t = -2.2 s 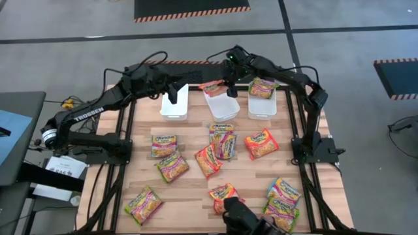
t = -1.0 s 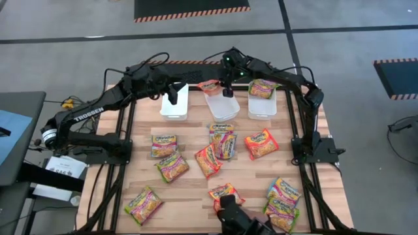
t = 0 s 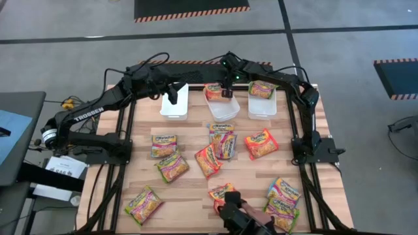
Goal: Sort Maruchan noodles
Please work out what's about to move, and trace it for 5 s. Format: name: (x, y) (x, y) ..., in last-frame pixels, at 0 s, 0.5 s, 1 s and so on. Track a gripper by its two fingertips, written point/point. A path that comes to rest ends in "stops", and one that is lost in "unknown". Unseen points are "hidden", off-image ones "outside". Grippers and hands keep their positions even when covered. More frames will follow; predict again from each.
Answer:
robot's left gripper: (181, 77)/(185, 82) (181, 77)/(185, 81) (178, 74)/(182, 78) (175, 74)/(179, 79) (173, 74)/(177, 79) (173, 75)/(177, 80) (173, 77)/(177, 82) (168, 80)/(171, 86) (165, 86)/(168, 92) stops
robot's right gripper: (218, 85)/(219, 81) (225, 86)/(226, 82) (224, 110)/(225, 107) (228, 122)/(230, 118) (224, 121)/(226, 118) (216, 119)/(218, 116) (214, 119)/(216, 116) (222, 122)/(225, 119) (231, 122)/(234, 118) (251, 115)/(255, 112) (253, 124)/(256, 121)

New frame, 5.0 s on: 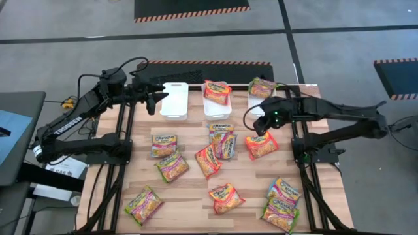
blue ramen packet: (223, 146) (223, 146) (223, 146) (223, 146) (223, 146) (223, 146) (221, 148) (219, 146) (220, 140) (223, 135) (225, 136)
robot's left gripper: (165, 87)/(168, 93) (165, 87)/(168, 93) (165, 87)/(168, 92) (165, 89)/(168, 93) (165, 89)/(168, 94) (164, 91)/(167, 95) (164, 91)/(167, 95) (164, 91)/(167, 96) (165, 92)/(169, 98) (182, 98)/(184, 102) (199, 111)/(200, 115)
robot's right gripper: (253, 124)/(256, 121) (244, 127)/(245, 125) (242, 129)/(243, 125) (239, 136)/(242, 131) (233, 138)/(237, 133) (228, 140)/(230, 136) (226, 143)/(226, 141) (225, 139)/(225, 139) (227, 131)/(227, 131) (231, 121)/(231, 120) (233, 128)/(233, 128)

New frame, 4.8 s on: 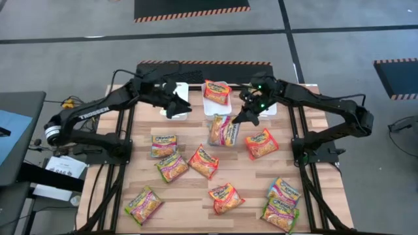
blue ramen packet: (224, 131) (228, 141) (231, 145) (231, 146) (230, 146) (230, 145) (226, 139) (218, 124) (201, 86) (177, 52) (180, 59)
robot's left gripper: (191, 105)/(192, 109) (211, 117)/(211, 121) (223, 127)/(222, 131) (226, 135)/(224, 139) (226, 138)/(224, 142) (225, 138)/(225, 140) (222, 134)/(222, 135) (212, 115)/(211, 116) (191, 76)/(192, 78) (164, 49)/(166, 50) (170, 61)/(172, 62)
robot's right gripper: (232, 123)/(232, 123) (235, 134)/(235, 133) (237, 137)/(237, 137) (237, 137)/(237, 137) (235, 137)/(235, 137) (236, 137)/(236, 137) (235, 132)/(235, 129) (237, 118)/(236, 115) (240, 109)/(240, 106) (238, 105)/(237, 101) (236, 104)/(236, 101)

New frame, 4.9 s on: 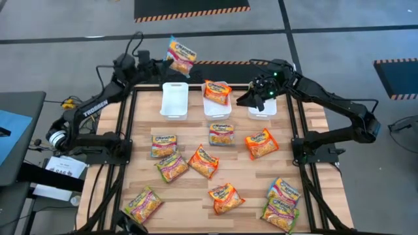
blue ramen packet: (181, 57) (175, 68) (170, 79) (170, 82) (174, 76) (171, 90) (174, 97) stops
robot's left gripper: (171, 59)/(172, 60) (164, 75)/(166, 75) (162, 83)/(164, 81) (162, 85)/(163, 83) (166, 78)/(167, 77) (161, 70)/(163, 69) (166, 65)/(166, 64) (174, 63)/(174, 64) (172, 63)/(175, 66) (168, 86)/(172, 91) (176, 97)/(179, 103)

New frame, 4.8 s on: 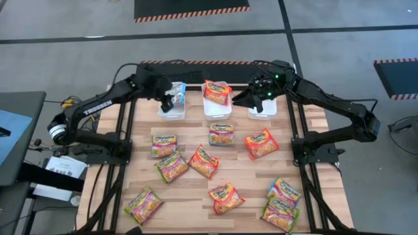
robot's left gripper: (171, 90)/(174, 96) (177, 102)/(180, 108) (175, 100)/(178, 106) (176, 96)/(179, 102) (177, 95)/(180, 101) (177, 97)/(178, 98) (177, 98)/(177, 98) (176, 91)/(176, 91) (174, 89)/(175, 90) (175, 97)/(177, 102) (176, 101)/(177, 105)

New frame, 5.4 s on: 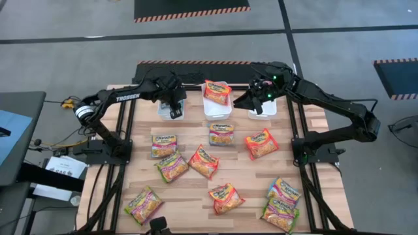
robot's left gripper: (179, 101)/(181, 106) (179, 99)/(180, 104) (178, 101)/(180, 106) (178, 98)/(180, 103) (180, 102)/(180, 105) (179, 97)/(179, 97) (177, 85)/(177, 85) (178, 79)/(178, 79) (185, 89)/(185, 89) (177, 73)/(177, 73) (164, 42)/(169, 46)

